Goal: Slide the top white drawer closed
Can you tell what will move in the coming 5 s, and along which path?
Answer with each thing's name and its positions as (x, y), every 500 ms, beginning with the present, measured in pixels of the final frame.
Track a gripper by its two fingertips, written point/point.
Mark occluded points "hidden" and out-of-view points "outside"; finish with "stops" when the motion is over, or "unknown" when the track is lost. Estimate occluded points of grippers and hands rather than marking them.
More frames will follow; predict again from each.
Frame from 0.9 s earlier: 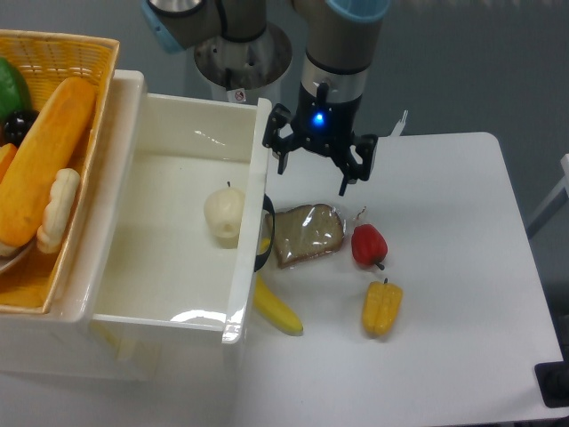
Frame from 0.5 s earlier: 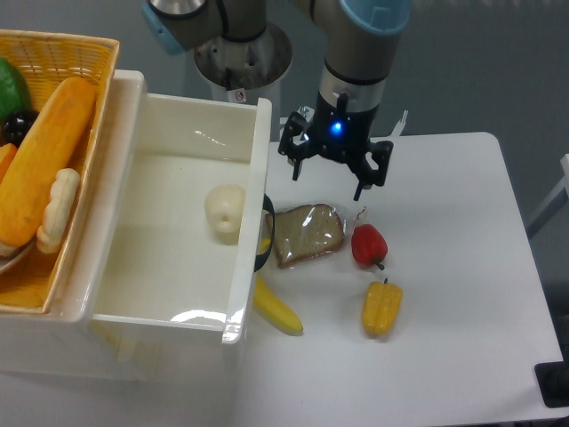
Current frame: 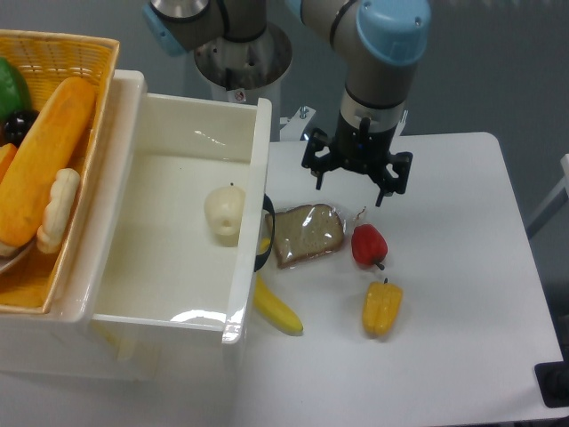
white drawer with black handle: (182, 217) (182, 217) (182, 217) (182, 217) (182, 217) (180, 217) (170, 217) (152, 215) (127, 212) (105, 209) (92, 208)
pale white pear: (225, 212) (225, 212) (225, 212) (225, 212) (225, 212) (223, 211) (215, 210) (198, 207) (174, 204) hidden hidden
gripper: (378, 200)/(323, 185) (387, 211)/(334, 199) (396, 221)/(344, 215) (369, 247)/(320, 241) (343, 260)/(295, 253) (328, 268)/(280, 258) (320, 269)/(271, 259) (302, 271)/(254, 258) (275, 271)/(227, 255) (257, 269)/(207, 251) (247, 268)/(198, 249)

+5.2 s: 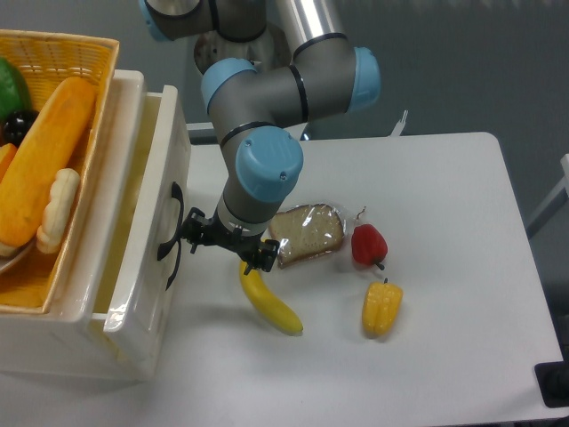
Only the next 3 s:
white drawer with black handle: (89, 207) (82, 206) (77, 206) stops
gripper: (245, 269)/(196, 249) (239, 268)/(190, 248) (232, 268)/(183, 247) (231, 268)/(182, 247) (231, 268)/(183, 247) (285, 264)/(233, 247) (354, 246)/(303, 226)

